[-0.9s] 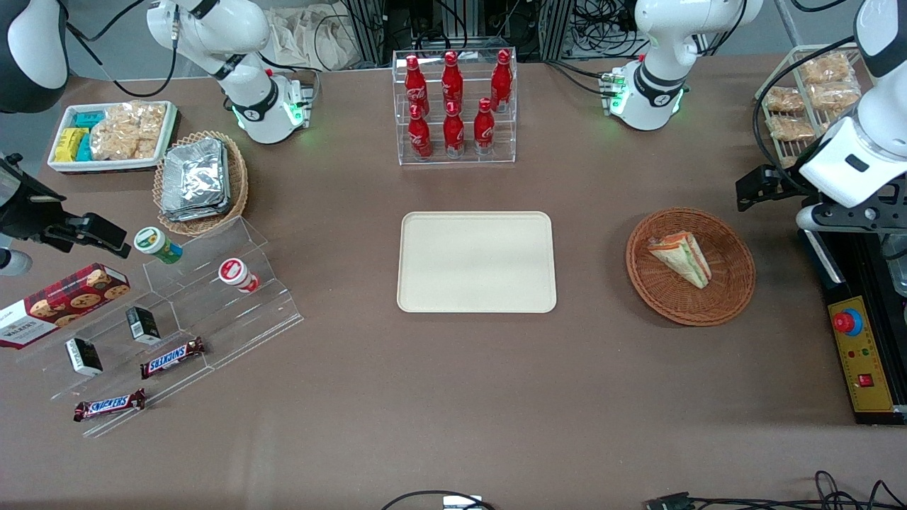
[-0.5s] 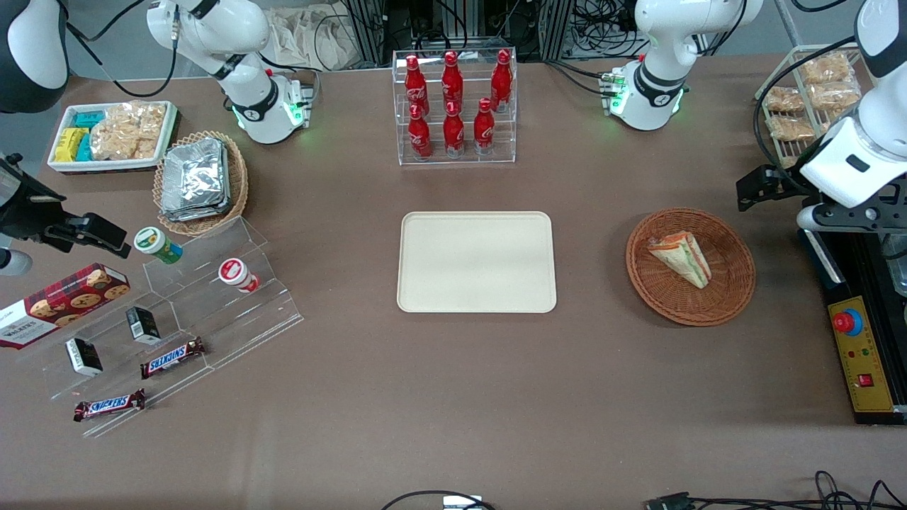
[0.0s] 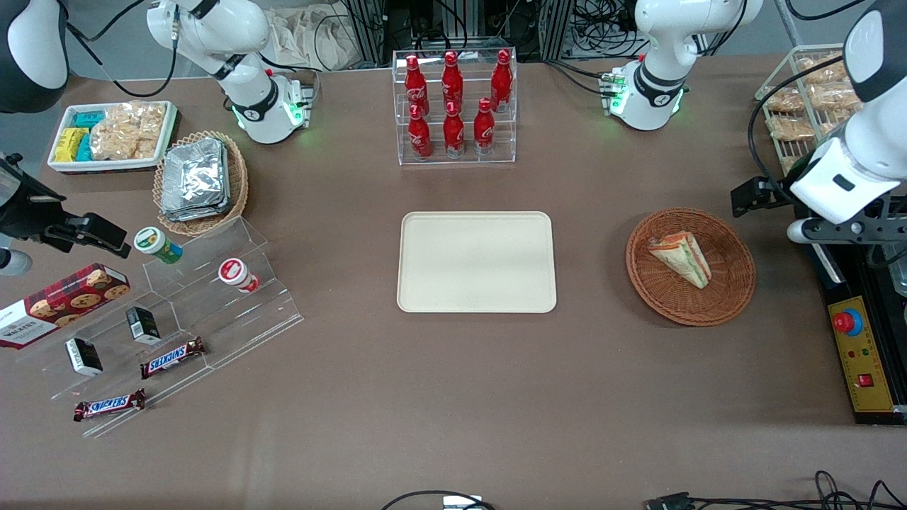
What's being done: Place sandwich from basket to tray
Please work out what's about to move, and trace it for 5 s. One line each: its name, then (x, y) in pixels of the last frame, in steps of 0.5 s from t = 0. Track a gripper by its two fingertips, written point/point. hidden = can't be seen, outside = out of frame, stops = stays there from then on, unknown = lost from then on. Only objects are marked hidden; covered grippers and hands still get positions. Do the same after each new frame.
triangular sandwich: (683, 258) (683, 258) (683, 258) (683, 258) (683, 258) (683, 258) (684, 259) (686, 260) (683, 260) (668, 258) (636, 254)
gripper: (736, 213)/(793, 213) (716, 240)/(764, 229) (696, 247)/(737, 233) (693, 252)/(728, 235) (682, 254)/(712, 235) (674, 256)/(701, 237) (672, 255)/(692, 241) (680, 256)/(689, 250) (686, 250)/(693, 248) (663, 244)/(671, 243) (639, 237)/(648, 237)

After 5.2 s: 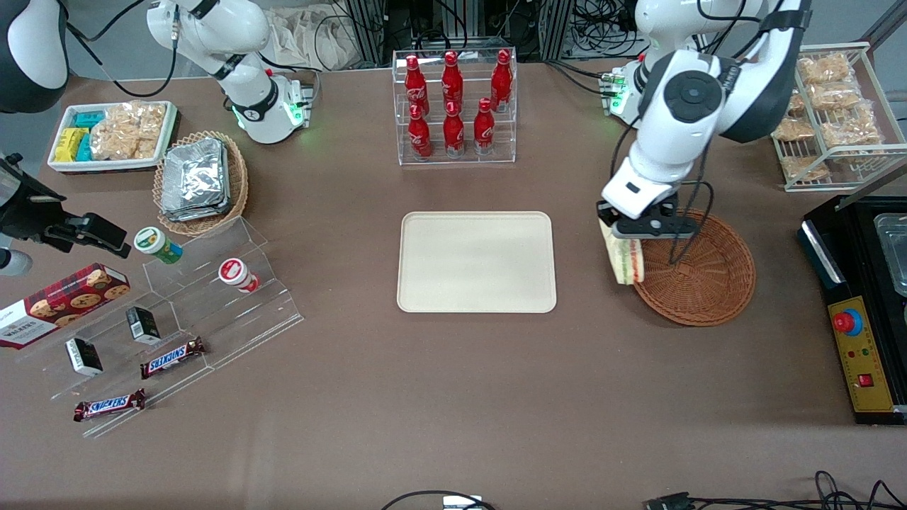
triangular sandwich: (624, 252) (583, 248) (549, 255) (525, 256) (520, 253) stops
gripper: (620, 234)/(629, 233) (578, 226)/(587, 227) (543, 237)/(552, 238) (520, 240)/(528, 241) (517, 239)/(524, 241) (515, 241)/(522, 242) (507, 244)/(534, 247) (516, 263)/(555, 261) (562, 293)/(604, 281) (605, 297)/(648, 283) (663, 280)/(711, 271)

